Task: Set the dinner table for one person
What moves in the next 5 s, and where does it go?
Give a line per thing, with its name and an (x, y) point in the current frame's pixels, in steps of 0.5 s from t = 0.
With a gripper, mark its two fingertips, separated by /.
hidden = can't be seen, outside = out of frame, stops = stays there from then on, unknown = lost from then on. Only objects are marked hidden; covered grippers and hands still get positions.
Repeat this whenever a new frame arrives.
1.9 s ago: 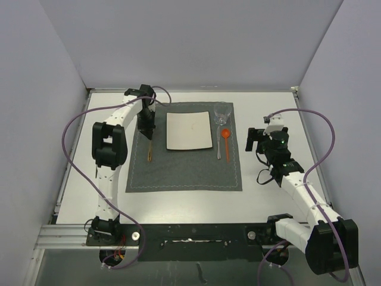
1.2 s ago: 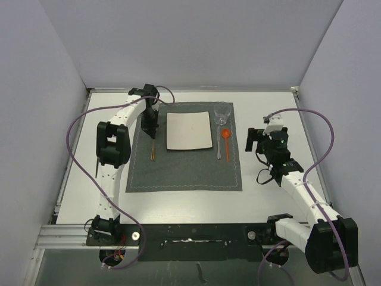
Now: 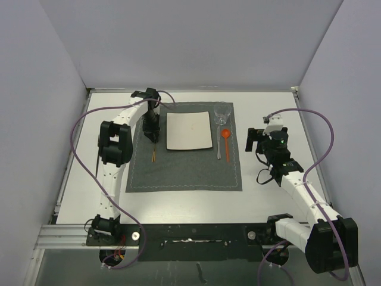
robot's left gripper: (154, 141)/(157, 141) (152, 141)/(160, 141) (142, 131)/(153, 131) (106, 137)/(117, 134) (99, 138)/(108, 134) (97, 142)/(108, 138) (94, 150)/(105, 147) (92, 152)/(102, 149) (94, 151)/(103, 149) (96, 153)/(104, 151) (99, 153)/(100, 153)

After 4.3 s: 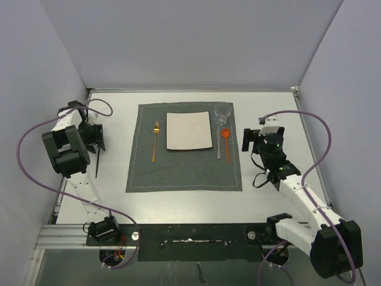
black fork: (99, 155) (98, 155) (100, 154) (105, 151) (110, 147) (120, 140) (131, 138) (138, 139) (141, 139) (143, 140) (145, 142)
robot's left gripper: (96, 152)/(104, 150) (97, 153)/(101, 152) (99, 153)/(100, 153) (105, 150)/(106, 150) (109, 144)/(110, 144) (121, 136)/(122, 136) (133, 136)/(134, 136) (139, 139)/(140, 138) (143, 137)/(144, 137) (144, 138)/(145, 138) (146, 139)/(147, 139)

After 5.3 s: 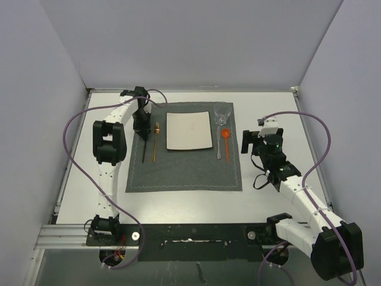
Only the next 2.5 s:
robot's left gripper: (146, 139)/(147, 139) (146, 139)/(147, 139) (145, 140)/(150, 139) (141, 140)/(159, 139) (141, 139)/(159, 139) (133, 110)/(153, 111)

